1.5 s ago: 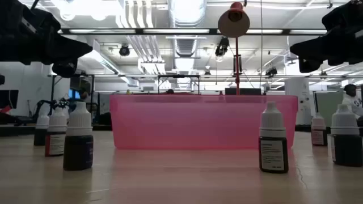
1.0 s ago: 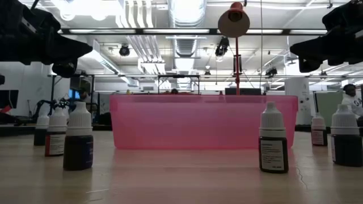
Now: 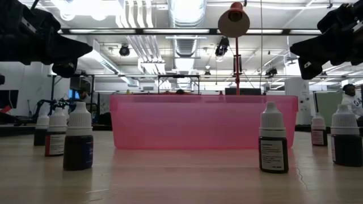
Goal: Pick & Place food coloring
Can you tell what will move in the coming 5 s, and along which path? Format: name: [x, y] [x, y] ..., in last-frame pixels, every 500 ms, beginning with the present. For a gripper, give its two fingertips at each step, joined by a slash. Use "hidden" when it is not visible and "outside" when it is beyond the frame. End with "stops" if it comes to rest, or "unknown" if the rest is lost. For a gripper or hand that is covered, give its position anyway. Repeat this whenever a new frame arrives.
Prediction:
robot's right gripper: [291, 49]/[290, 50] [292, 39]/[287, 44] outside/[268, 9] outside/[242, 8] [245, 21]/[242, 30] [230, 38]/[231, 44] [209, 58]/[218, 62] [215, 65]/[225, 68] [212, 74]/[224, 77] [209, 83]/[221, 86] [213, 98]/[224, 99]

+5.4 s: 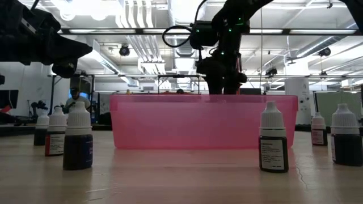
red food coloring bottle: hidden hidden hidden hidden hidden hidden [226, 73] [233, 45] [236, 40] [232, 68] [231, 93]
robot's right gripper: [212, 106]/[224, 106] [214, 112]/[225, 112] [217, 113]/[224, 113] [219, 113]/[224, 113] [222, 113]/[227, 112] [225, 103]/[229, 103] [226, 70]/[229, 71] [229, 35]/[230, 39] [241, 31]/[239, 36] [237, 65]/[236, 68] [231, 90]/[231, 91]

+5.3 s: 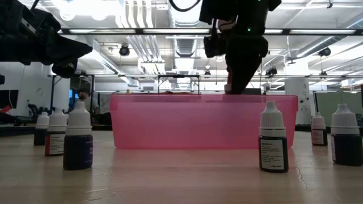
robot's right gripper: [234, 102]/[233, 102] [233, 109]/[233, 109] [232, 109]/[232, 109] [231, 96]/[230, 97] [233, 66]/[229, 73] [230, 32]/[229, 45] [260, 10]/[246, 28] outside/[300, 16] outside/[346, 13] outside outside

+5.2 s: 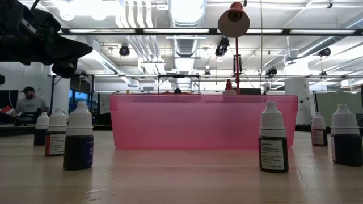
yellow food coloring bottle: hidden hidden hidden hidden hidden hidden hidden hidden hidden [298, 19] [250, 43]
robot's right gripper: outside outside outside outside outside outside outside outside outside/[357, 21] [286, 14]/[279, 25] [240, 48]/[239, 54]

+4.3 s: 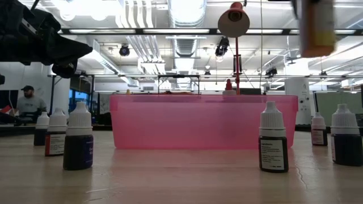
yellow food coloring bottle: [317, 9] [269, 33] [232, 56] [236, 73] [240, 91] [243, 106] [242, 110] [241, 111] [239, 111] stops
robot's right gripper: [314, 4]/[303, 18] [260, 36]/[257, 44] [220, 57]/[220, 63] [226, 78]/[226, 81] [227, 83]/[228, 86] [241, 93]/[241, 95] [244, 102]/[245, 103] [235, 102]/[239, 104] [232, 107]/[237, 108] [229, 110]/[236, 111] [228, 99]/[236, 103]

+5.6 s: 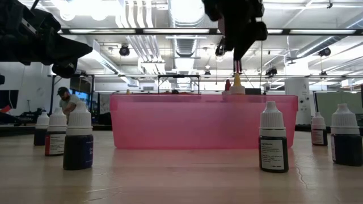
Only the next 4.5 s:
robot's right gripper: [229, 51]/[236, 60] [242, 27]/[238, 38] [225, 50]/[222, 54] [215, 54]/[214, 58] [198, 61]/[202, 64] [191, 76]/[198, 78] [194, 84]/[202, 86] [192, 88]/[199, 90] [192, 93]/[198, 94] [192, 99]/[198, 100]

